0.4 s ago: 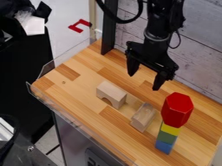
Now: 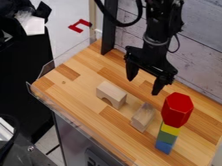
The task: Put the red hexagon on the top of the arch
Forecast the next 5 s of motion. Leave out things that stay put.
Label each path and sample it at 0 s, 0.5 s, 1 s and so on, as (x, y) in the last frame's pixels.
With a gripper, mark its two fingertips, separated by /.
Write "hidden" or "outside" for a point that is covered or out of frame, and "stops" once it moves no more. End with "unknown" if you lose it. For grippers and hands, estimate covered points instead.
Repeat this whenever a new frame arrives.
red hexagonal block: (177, 110) (177, 110) (177, 110) (177, 110) (177, 110) (177, 110) (177, 110) (176, 104) (174, 93) (167, 78) (139, 68)
black robot gripper: (130, 80)/(155, 95) (145, 79)/(172, 98) (160, 78)/(190, 102) (168, 82)/(199, 108) (172, 91)/(202, 117) (169, 93)/(199, 118) (163, 94)/(193, 119) (160, 91)/(188, 112) (159, 83)/(186, 100) (153, 70)/(178, 84) (125, 63)/(149, 73)

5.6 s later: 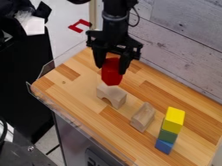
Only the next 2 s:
red hexagonal block: (112, 71) (110, 78) (114, 81) (116, 82) (117, 82)
black robot gripper: (100, 68)/(122, 74) (98, 74)/(119, 81) (102, 78)/(122, 84) (102, 79)/(127, 87) (101, 68)/(129, 74)

